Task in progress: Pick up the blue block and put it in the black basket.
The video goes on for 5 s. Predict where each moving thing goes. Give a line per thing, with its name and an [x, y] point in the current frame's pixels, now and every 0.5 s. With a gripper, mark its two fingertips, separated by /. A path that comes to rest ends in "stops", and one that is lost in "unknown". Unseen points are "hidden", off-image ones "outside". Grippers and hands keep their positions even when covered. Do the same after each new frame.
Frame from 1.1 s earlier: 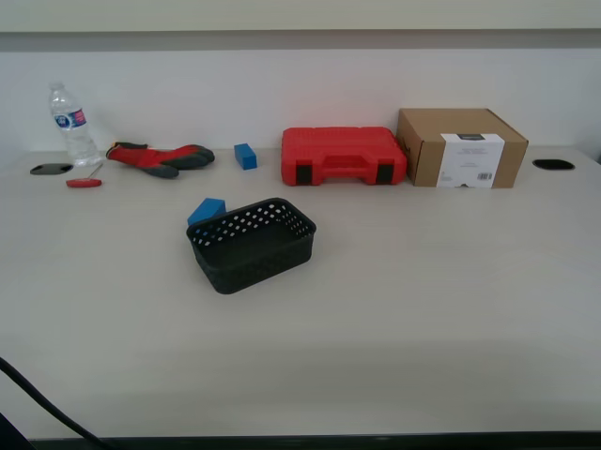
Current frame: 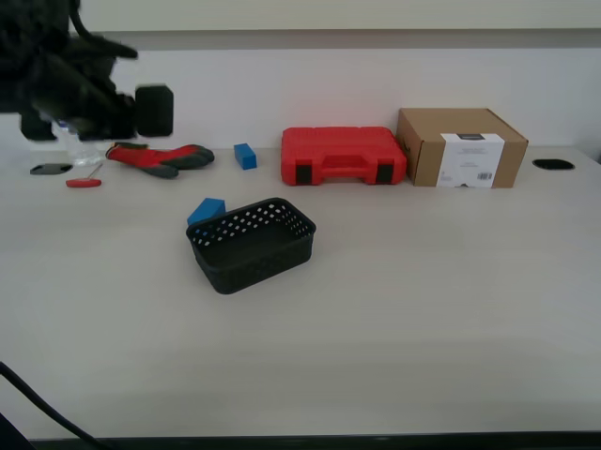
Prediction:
blue block: [207, 215] [207, 215] [207, 215] [207, 215] [209, 197] [233, 161] [251, 225] [250, 255] stops
robot's left gripper: [138, 138]/[138, 138] [201, 190]/[201, 190] [212, 208]/[212, 209] [190, 206]/[225, 213] [209, 218]/[225, 220] [249, 168]/[265, 171] [247, 230]/[262, 238] [237, 227]/[260, 238] [254, 219]/[254, 219] stops

